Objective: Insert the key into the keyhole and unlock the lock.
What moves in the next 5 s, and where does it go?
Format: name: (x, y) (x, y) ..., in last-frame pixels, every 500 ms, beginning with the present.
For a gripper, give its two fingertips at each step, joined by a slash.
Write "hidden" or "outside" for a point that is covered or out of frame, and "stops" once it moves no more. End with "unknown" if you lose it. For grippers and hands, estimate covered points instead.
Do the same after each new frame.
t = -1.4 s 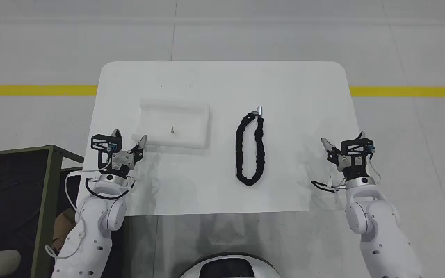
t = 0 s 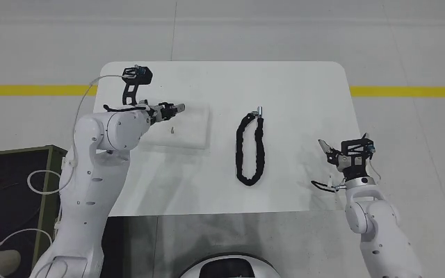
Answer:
small silver key: (172, 130) (172, 130) (172, 130) (172, 130) (172, 130) hidden hidden (175, 106) stops
left gripper: (175, 112)/(184, 106) (174, 118)/(181, 114) (173, 125)/(177, 122) (173, 128)/(176, 126) (172, 128)/(175, 126) (173, 130)/(176, 129) (167, 121)/(168, 120) (170, 106)/(172, 105) stops
right gripper: (318, 139)/(367, 133) (318, 139)/(367, 133) (318, 139)/(367, 133) (318, 139)/(367, 133) (318, 139)/(367, 133) (318, 139)/(367, 133) (318, 139)/(367, 133) (318, 139)/(367, 133) (295, 138)/(331, 133) (272, 136)/(296, 133) (254, 135)/(267, 133)

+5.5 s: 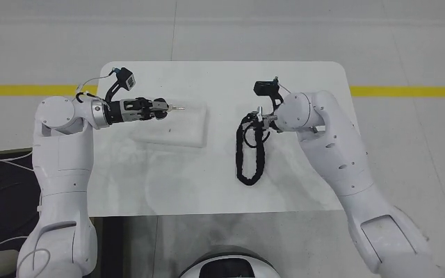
small silver key: (176, 108) (176, 108) (176, 108) (176, 108) (176, 108) (176, 108) (186, 112) (199, 116) (212, 121) (215, 124) (215, 125)
black chain lock: (250, 146) (250, 146) (251, 145) (252, 144) (237, 127) (249, 122) (250, 129) (245, 138) (241, 148) stops
left gripper: (168, 108)/(170, 107) (168, 108)/(170, 107) (168, 108)/(170, 107) (168, 108)/(170, 107) (168, 108)/(170, 107) (168, 108)/(170, 107) (178, 112)/(179, 111) (190, 118)/(191, 116) (203, 123)/(203, 121) (206, 125)/(206, 122) (206, 126)/(207, 124)
right gripper: (243, 125)/(261, 118) (252, 122)/(266, 120) (257, 118)/(267, 116) (262, 115)/(268, 113) (250, 108)/(252, 110) (258, 100)/(259, 103) (256, 107)/(258, 110) (251, 118)/(253, 121) (246, 129)/(247, 132) (244, 133)/(246, 135) (243, 134)/(245, 136)

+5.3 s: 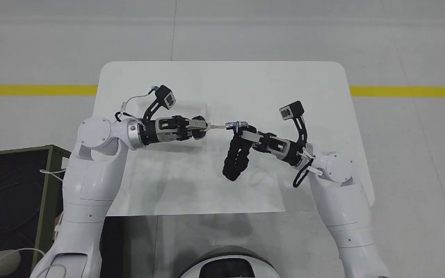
left gripper: (207, 127)/(208, 125) (206, 126)/(207, 125) (207, 127)/(208, 126) (209, 128)/(210, 127) (208, 129)/(208, 124) (204, 129)/(201, 115) (208, 126)/(209, 124) (210, 127)/(212, 126) (211, 129)/(212, 129) (210, 130)/(212, 133) (209, 131)/(211, 134)

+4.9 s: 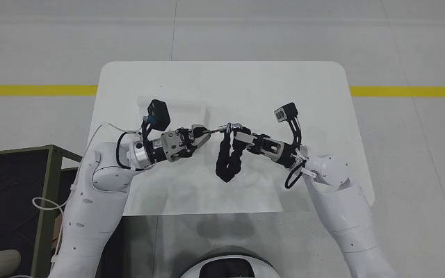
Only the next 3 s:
small silver key: (214, 131) (214, 133) (225, 125) (239, 116) (253, 106) (257, 110) (261, 114)
black chain lock: (231, 152) (230, 153) (235, 152) (241, 150) (247, 149) (249, 150) (251, 151)
left gripper: (209, 131)/(211, 134) (209, 132)/(211, 135) (202, 128)/(208, 139) (192, 123)/(205, 143) (182, 117)/(202, 148) stops
right gripper: (235, 136)/(236, 138) (234, 136)/(236, 138) (242, 131)/(245, 131) (252, 124)/(257, 122) (262, 117)/(268, 113) (265, 118)/(271, 115) (268, 119)/(273, 117)

